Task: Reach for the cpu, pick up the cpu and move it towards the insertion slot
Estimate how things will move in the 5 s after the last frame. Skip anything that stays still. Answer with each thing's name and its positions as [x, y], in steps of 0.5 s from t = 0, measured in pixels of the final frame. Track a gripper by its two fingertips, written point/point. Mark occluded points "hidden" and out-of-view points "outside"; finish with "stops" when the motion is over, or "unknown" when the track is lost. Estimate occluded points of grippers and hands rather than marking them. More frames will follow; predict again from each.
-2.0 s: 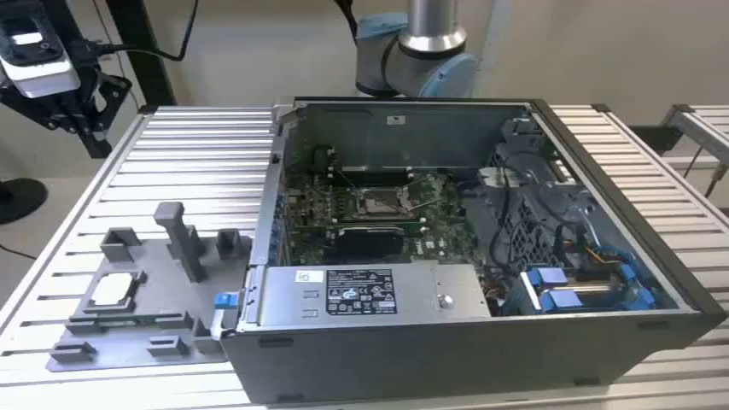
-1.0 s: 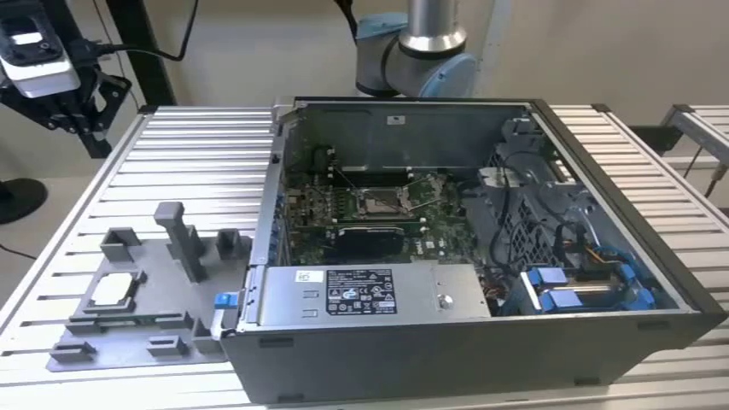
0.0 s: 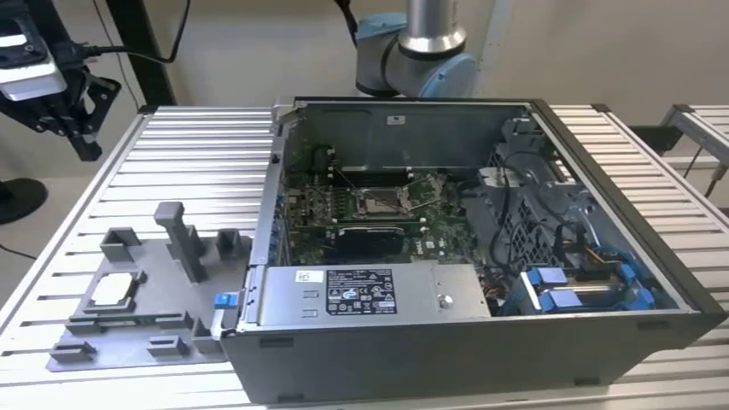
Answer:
gripper: [103, 154]/[103, 154] [95, 162]/[95, 162] [90, 170]/[90, 170] [86, 176]/[86, 176] [86, 176]/[86, 176] [121, 166]/[38, 169] [121, 166]/[38, 169] [121, 166]/[38, 169] [122, 168]/[39, 171] [123, 171]/[41, 174] [126, 175]/[44, 178]

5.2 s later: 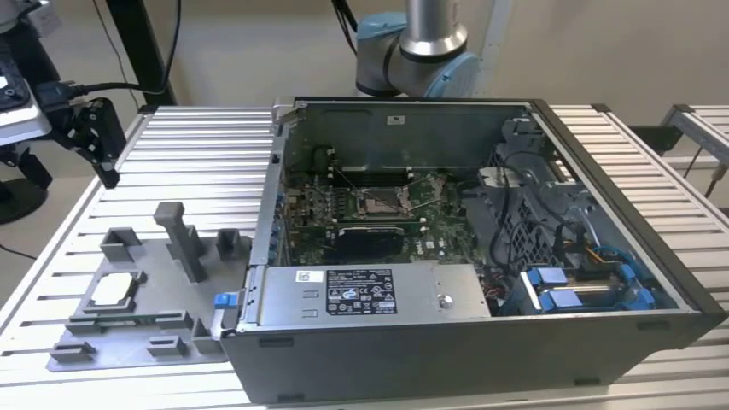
gripper: [127, 177]/[46, 180] [128, 180]/[48, 183] [130, 184]/[51, 187] [133, 189]/[55, 192] [135, 194]/[58, 197] [135, 200]/[59, 203] [135, 207]/[59, 210] [134, 214]/[59, 217] [135, 220]/[60, 224] [135, 226]/[61, 230] [136, 232]/[63, 236]

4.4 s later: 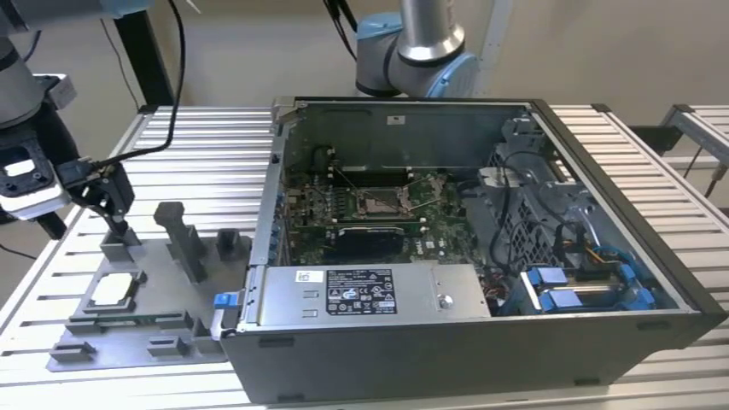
gripper: [135, 225]/[61, 229] [136, 231]/[62, 235] [137, 236]/[65, 240] [137, 240]/[65, 244] [138, 245]/[67, 249] [139, 250]/[69, 254] [140, 255]/[70, 260] [142, 260]/[73, 264] [144, 264]/[76, 268] [147, 268]/[79, 273] [148, 273]/[81, 277]

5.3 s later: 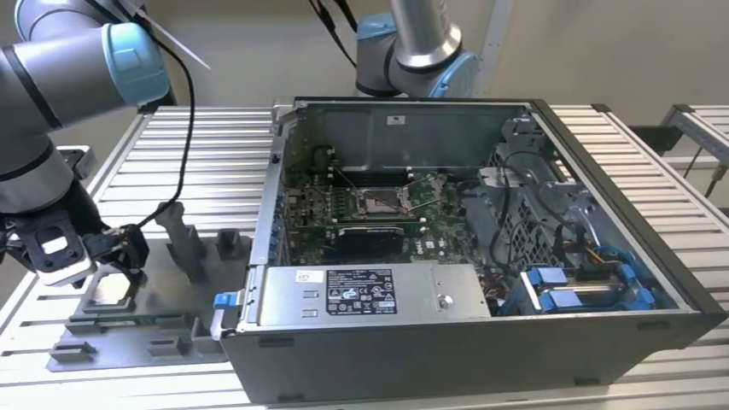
silver square CPU: [112, 289] [112, 289] [112, 289] [112, 289] [112, 289] [111, 289] [110, 288] [105, 281] [97, 273] [89, 263] [81, 255]
gripper: [149, 275]/[82, 279] [150, 278]/[83, 282] [150, 280]/[84, 285] [152, 282]/[86, 287] [152, 283]/[87, 288] [124, 290]/[124, 290] [124, 290]/[124, 290] [119, 285]/[119, 285] [112, 275]/[112, 275] [105, 265]/[105, 265] [101, 259]/[101, 259]

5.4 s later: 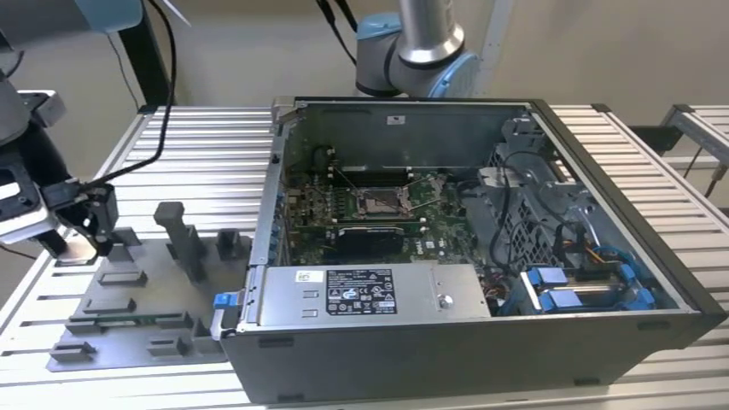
silver square CPU: [75, 248] [64, 237] [54, 225] [42, 211] [30, 196] [18, 180] [7, 161] [0, 143] [0, 134] stops
gripper: [94, 251]/[94, 251] [86, 239]/[86, 239] [76, 226]/[76, 226] [66, 212]/[66, 212] [55, 197]/[55, 197] [43, 182]/[43, 182] [30, 164]/[30, 164] [16, 145]/[16, 145] [10, 137]/[10, 137] stops

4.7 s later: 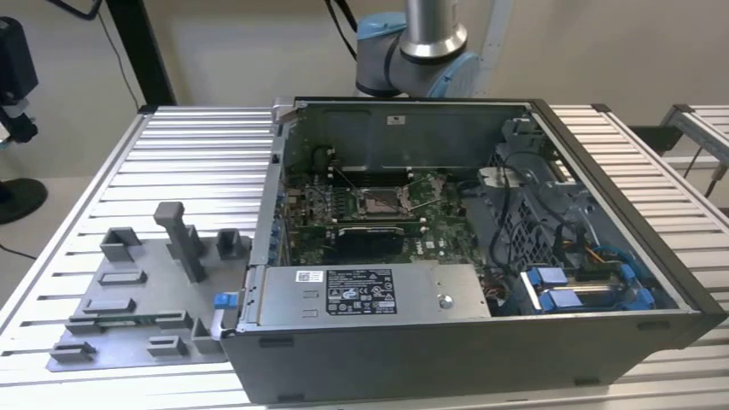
silver square CPU: [0, 134] [0, 134] [0, 134] [0, 133] [19, 133] [36, 133] [54, 132] [70, 132] [85, 132] [93, 132] [106, 131]
gripper: [10, 137]/[10, 137] [10, 137]/[10, 137] [10, 137]/[10, 137] [23, 137]/[23, 137] [42, 137]/[42, 137] [62, 136]/[62, 136] [80, 136]/[80, 136] [99, 136]/[99, 136] [105, 136]/[105, 136] [108, 135]/[108, 135] [127, 135]/[127, 135]

